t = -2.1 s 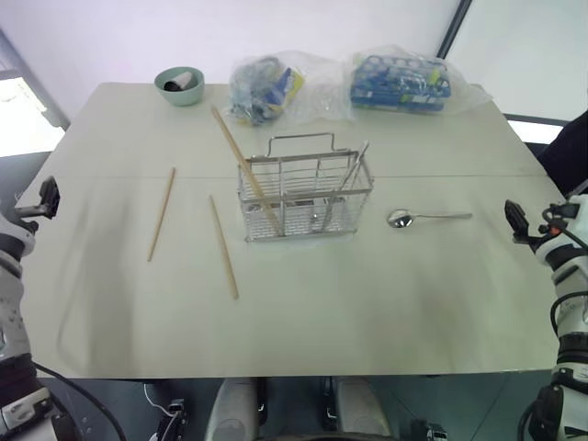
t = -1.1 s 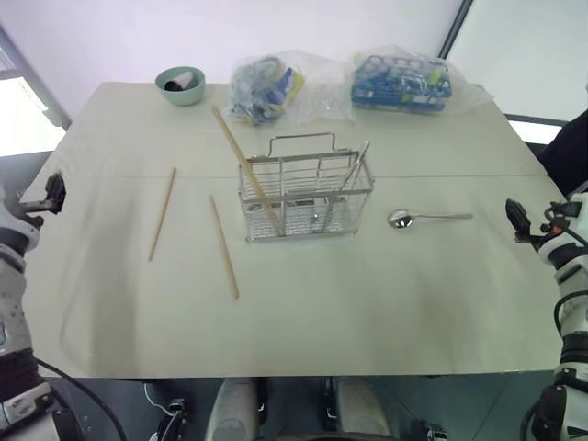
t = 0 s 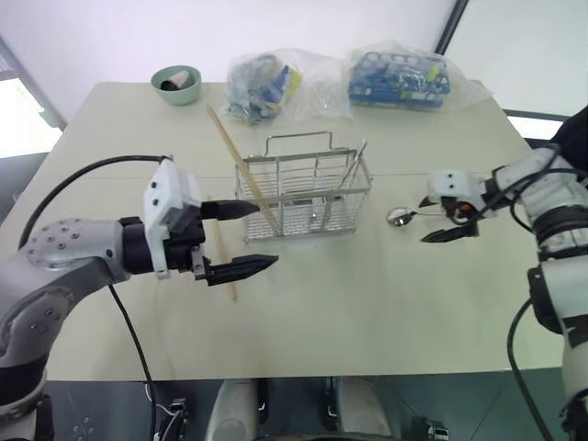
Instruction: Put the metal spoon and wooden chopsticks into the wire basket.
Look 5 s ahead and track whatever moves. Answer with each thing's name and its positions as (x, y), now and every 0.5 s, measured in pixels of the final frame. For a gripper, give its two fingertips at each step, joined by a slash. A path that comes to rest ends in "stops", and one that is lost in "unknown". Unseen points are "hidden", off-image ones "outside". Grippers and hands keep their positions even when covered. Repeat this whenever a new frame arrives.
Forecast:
metal spoon: (429, 218) (428, 220) (414, 237) (388, 194) (369, 120) (350, 182) (362, 188) (367, 187) stops
wooden chopstick: hidden hidden hidden (162, 213) (163, 212) (161, 212) (158, 213) (164, 211) (165, 200) (170, 139) (238, 50)
left gripper: (279, 258)/(261, 208) (280, 251)/(259, 201) (272, 218)/(246, 171) (264, 176)/(235, 132) (269, 166)/(239, 122) (263, 157)/(231, 113) (147, 93)/(139, 87) (170, 178)/(156, 176) (183, 177)/(158, 176) (156, 138)/(148, 137) outside
right gripper: (420, 241)/(418, 207) (412, 233)/(409, 215) (398, 236)/(399, 230) (377, 189)/(381, 181) (360, 91)/(369, 82) (344, 111)/(362, 100) (404, 120)/(404, 87) (390, 206)/(378, 163) (387, 201)/(379, 159) (392, 195)/(386, 156) (396, 188)/(395, 152)

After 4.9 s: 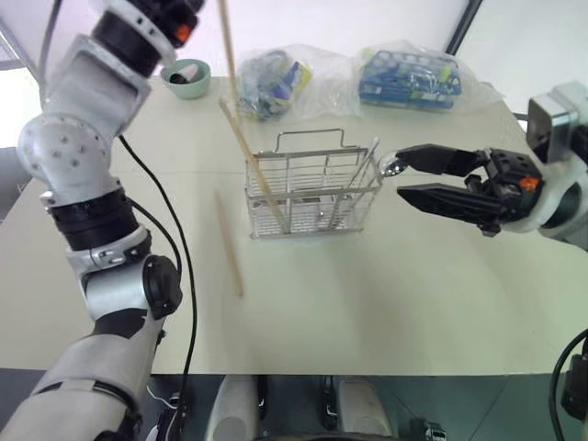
wooden chopstick: (227, 41) (280, 85) (284, 120) (291, 163) (293, 162) (292, 160) (293, 160) (292, 160) (298, 159) (294, 160) (293, 160)
wooden chopstick: (229, 243) (231, 243) (231, 243) (231, 243) (231, 243) (231, 243) (232, 243) (205, 227) (198, 41) (285, 76) (296, 123)
left gripper: outside (294, 16)/(285, 15) (309, 37)/(283, 31) (332, 62)/(284, 51) (291, 115)/(249, 109) (244, 189)/(215, 187) (233, 210)/(219, 210) (204, 189)/(196, 189) outside (302, 9)/(291, 8) (318, 46)/(301, 41)
right gripper: (396, 190)/(394, 154) (396, 178)/(398, 143) (401, 168)/(402, 136) (406, 158)/(406, 128) (401, 159)/(401, 131) (397, 158)/(397, 132) (392, 166)/(393, 140) (393, 171)/(395, 145) (397, 174)/(399, 147) stops

